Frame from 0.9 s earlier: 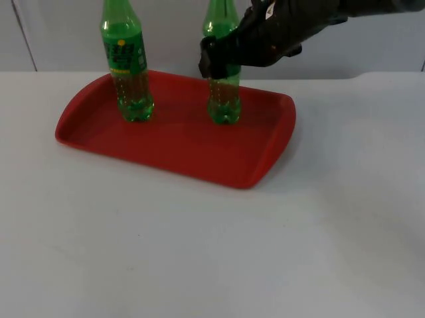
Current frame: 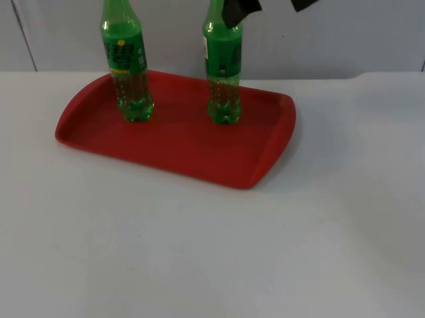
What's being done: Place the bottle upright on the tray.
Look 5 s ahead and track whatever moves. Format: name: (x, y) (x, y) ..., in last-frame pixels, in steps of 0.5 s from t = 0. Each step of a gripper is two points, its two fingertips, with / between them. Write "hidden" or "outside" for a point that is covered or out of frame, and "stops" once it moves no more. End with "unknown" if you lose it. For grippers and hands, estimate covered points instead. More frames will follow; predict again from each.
robot's right gripper: (236, 19)/(289, 8) (246, 2)/outside (295, 14)/outside (370, 28)/outside outside outside stops

